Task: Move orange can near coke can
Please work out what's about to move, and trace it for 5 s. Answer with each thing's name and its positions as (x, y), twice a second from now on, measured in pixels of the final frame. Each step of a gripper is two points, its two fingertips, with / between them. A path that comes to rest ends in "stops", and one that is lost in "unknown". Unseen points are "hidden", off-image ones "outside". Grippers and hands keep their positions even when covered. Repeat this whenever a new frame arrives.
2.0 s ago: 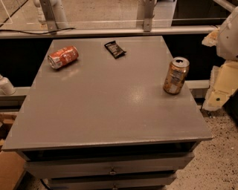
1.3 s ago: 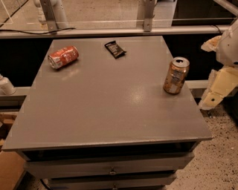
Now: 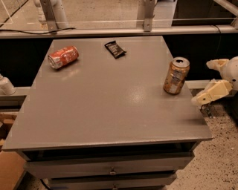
orange can: (176, 76) (176, 76) (176, 76) (175, 76) (175, 76) (173, 76) (173, 73) (157, 63) (137, 58) (114, 60) (101, 58)
robot gripper: (194, 102)/(208, 64) (184, 97)/(198, 66) (174, 95)/(185, 66) (166, 89)/(176, 69) (165, 82)/(170, 71) (164, 83)/(169, 72) (163, 79)/(169, 69) (147, 69)/(153, 59) (127, 64)/(133, 54) (104, 66)/(110, 55) (91, 65)/(97, 54)

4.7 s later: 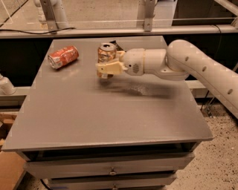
orange can: (106, 60) (98, 57) (89, 54) (82, 52) (78, 53) stops
robot gripper: (97, 67)/(102, 56) (88, 63)/(94, 53) (80, 59)/(86, 50) (73, 57)/(79, 48) (70, 59)/(76, 49) (71, 59)/(76, 50) (71, 60)/(76, 50) (72, 65)/(83, 49) (76, 71)/(96, 49) (92, 69)/(112, 48) (108, 67)/(128, 47)

